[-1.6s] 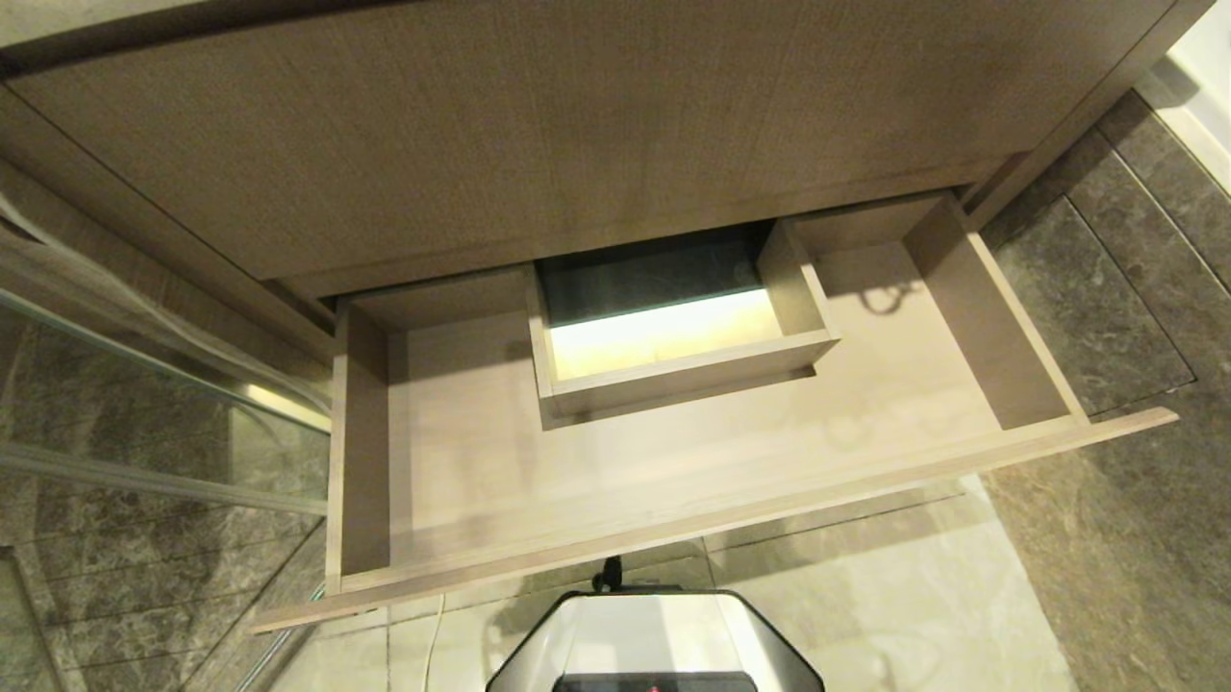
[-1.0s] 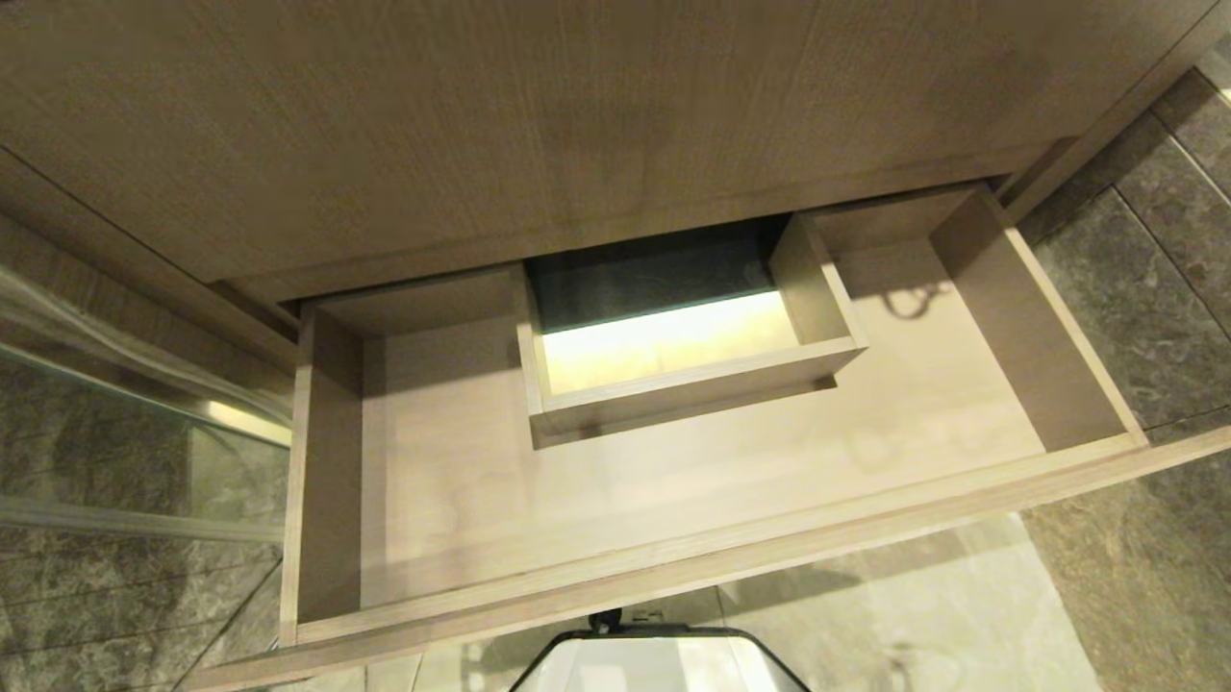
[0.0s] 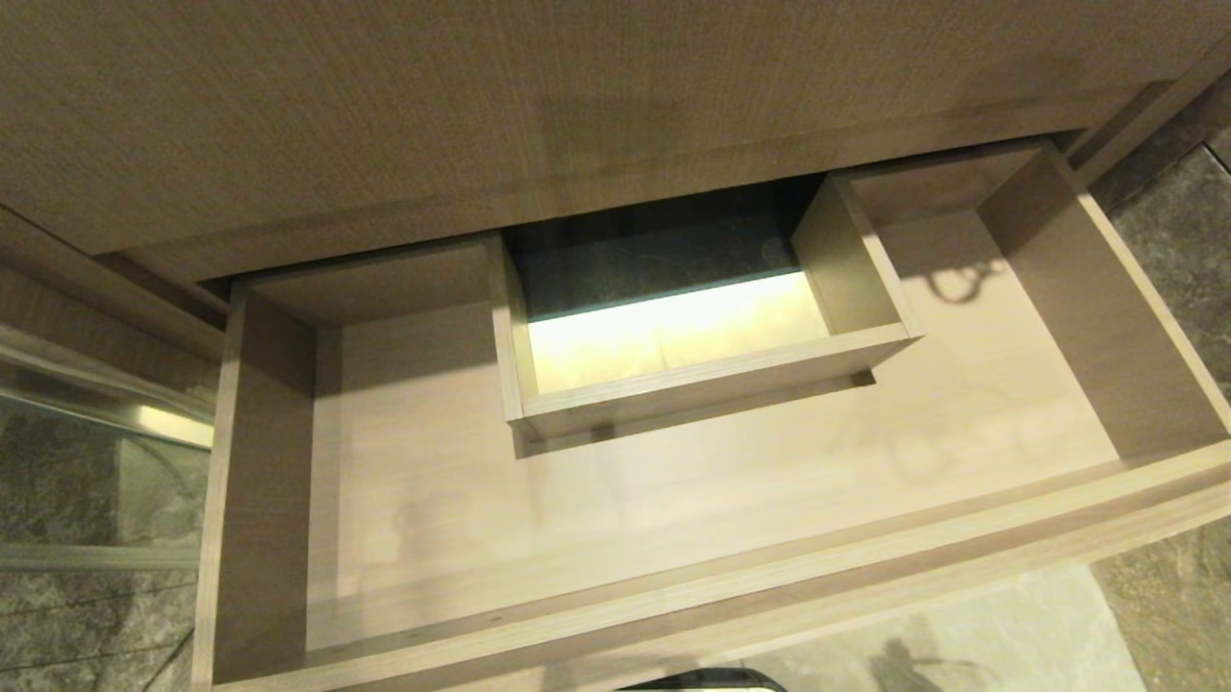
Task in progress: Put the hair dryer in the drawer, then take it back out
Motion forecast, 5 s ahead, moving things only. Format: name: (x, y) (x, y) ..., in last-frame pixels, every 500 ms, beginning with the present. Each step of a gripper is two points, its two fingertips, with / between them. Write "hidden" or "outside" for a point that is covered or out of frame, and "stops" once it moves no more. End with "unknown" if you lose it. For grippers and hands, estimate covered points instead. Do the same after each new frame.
light wooden drawer: (689, 442) (661, 442) (634, 442) (627, 442) (627, 442) (626, 438) (611, 392) (588, 326) (571, 283) (559, 251) (555, 241)
robot's right gripper: outside outside outside outside outside (1165, 490)/(1168, 490) (1103, 411)/(1106, 410) (1081, 262)/(1084, 261) (1086, 271)/(1088, 270) (1063, 214)/(1066, 213) (1022, 180)/(1024, 179)

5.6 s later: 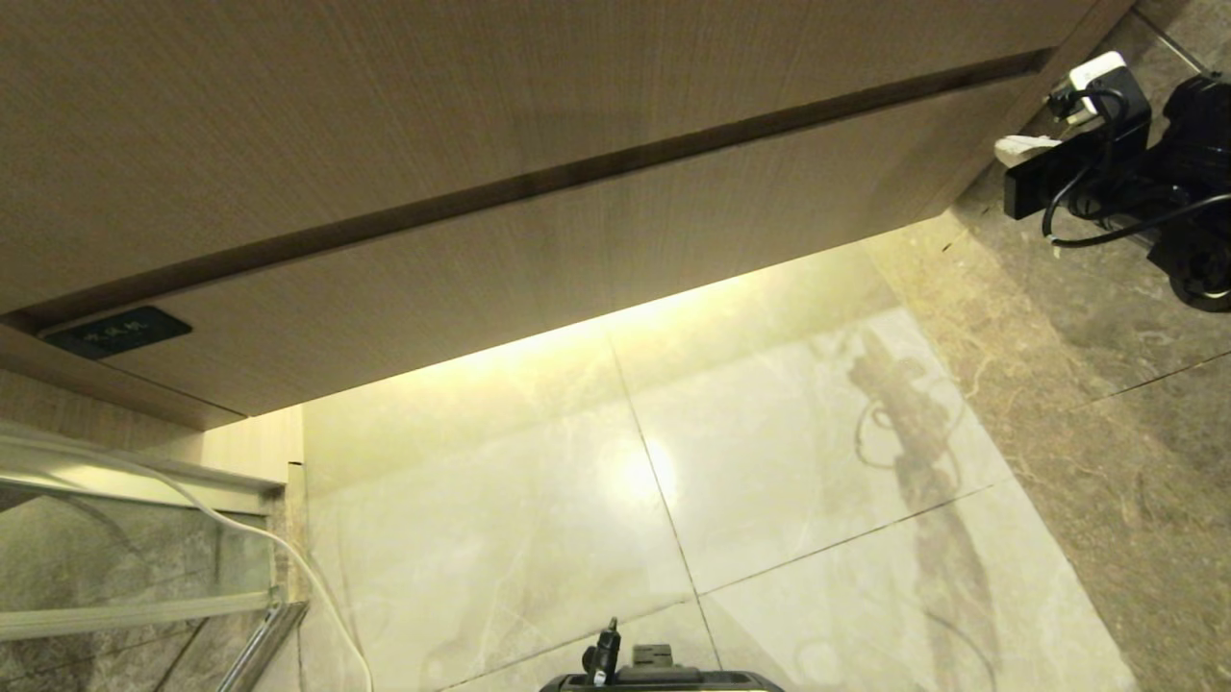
light wooden drawer: (554, 236) (554, 236) (554, 236) (546, 237) (509, 238) (468, 243) (538, 241) (636, 237) (671, 235) stops
robot's right gripper: (994, 158)/(996, 157) (984, 162)/(986, 161) (992, 232)/(994, 231) (1054, 306)/(1056, 305) (1148, 349)/(1151, 348) (1180, 357)/(1183, 356) (1200, 366)/(1203, 364) (1213, 378)/(1216, 377) outside outside outside

